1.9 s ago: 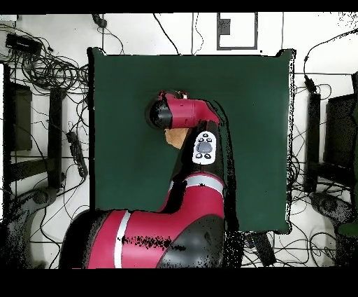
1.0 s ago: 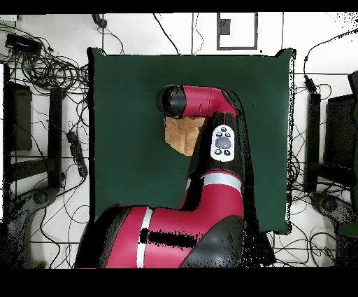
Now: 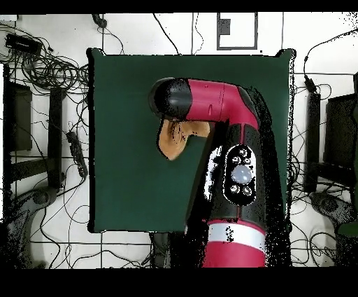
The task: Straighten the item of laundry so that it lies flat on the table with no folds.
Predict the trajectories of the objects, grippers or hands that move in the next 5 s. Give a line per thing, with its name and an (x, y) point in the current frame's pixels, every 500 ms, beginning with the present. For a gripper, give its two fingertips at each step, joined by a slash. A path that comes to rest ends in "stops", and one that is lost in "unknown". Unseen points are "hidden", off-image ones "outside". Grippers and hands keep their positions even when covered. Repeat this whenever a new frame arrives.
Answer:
tan towel: (182, 120) (177, 112) (177, 112) (177, 113) (176, 113) (177, 113) (178, 114) (185, 109) stops
gripper: (192, 94)/(192, 94) (194, 88)/(194, 88) (194, 89)/(194, 89) (193, 91)/(193, 91) (193, 91)/(193, 91) (195, 92)/(195, 92) (199, 95)/(199, 96) (194, 90)/(207, 92) (195, 87)/(207, 89) (194, 86)/(206, 88) (190, 92)/(200, 93)

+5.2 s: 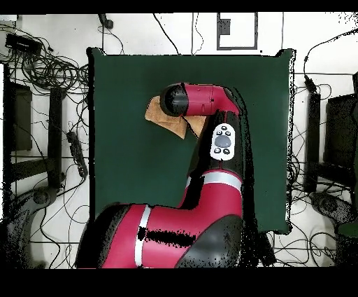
gripper: (190, 89)/(201, 90) (190, 88)/(201, 89) (193, 84)/(204, 85) (199, 82)/(211, 85) (205, 103)/(218, 106) (192, 126)/(204, 129) (178, 135)/(189, 136) (183, 138)/(193, 139) (186, 137)/(196, 138) (185, 130)/(192, 130) (189, 126)/(189, 126)

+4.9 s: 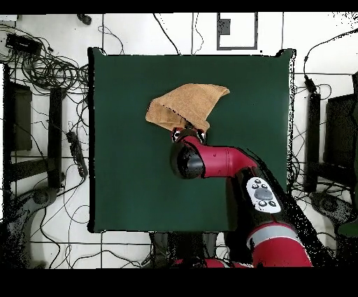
gripper: (189, 126)/(189, 126) (187, 126)/(187, 126) (188, 127)/(188, 127) (191, 128)/(194, 129) (187, 129)/(199, 131) (190, 120)/(202, 121) (199, 110)/(210, 112) (208, 113)/(219, 115) (208, 114)/(218, 115) (198, 112)/(208, 113) (197, 106)/(207, 107)

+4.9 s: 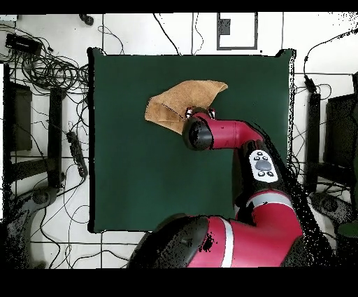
tan towel: (185, 104) (184, 103) (183, 102) (184, 103) (189, 112) (206, 126) (214, 134) (219, 141) (220, 141) (218, 138) (211, 135)
gripper: (197, 107)/(207, 108) (199, 105)/(203, 105) (200, 104)/(200, 104) (200, 106)/(200, 106) (209, 118)/(209, 118) (235, 133)/(235, 133) (247, 146)/(247, 146) (246, 159)/(246, 159) (243, 159)/(243, 159) (245, 145)/(245, 145) (218, 140)/(218, 140)

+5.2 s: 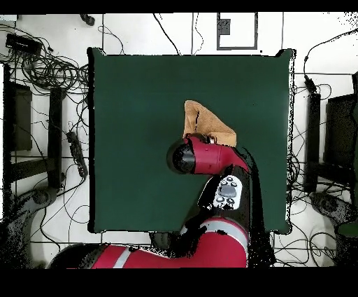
gripper: (207, 137)/(207, 137) (208, 133)/(208, 133) (209, 129)/(209, 129) (208, 126)/(208, 126) (204, 131)/(204, 131) (207, 123)/(212, 125) (202, 120)/(214, 124) (201, 125)/(213, 128) (204, 125)/(216, 128) (211, 122)/(222, 126) (210, 124)/(221, 128)

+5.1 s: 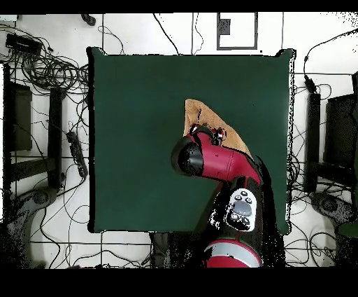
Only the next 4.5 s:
gripper: (209, 125)/(220, 129) (206, 129)/(217, 133) (200, 130)/(211, 133) (199, 130)/(209, 133) (197, 130)/(208, 133) (187, 127)/(198, 130) (191, 128)/(202, 131) (197, 132)/(207, 135) (196, 131)/(206, 134) (202, 132)/(202, 132)

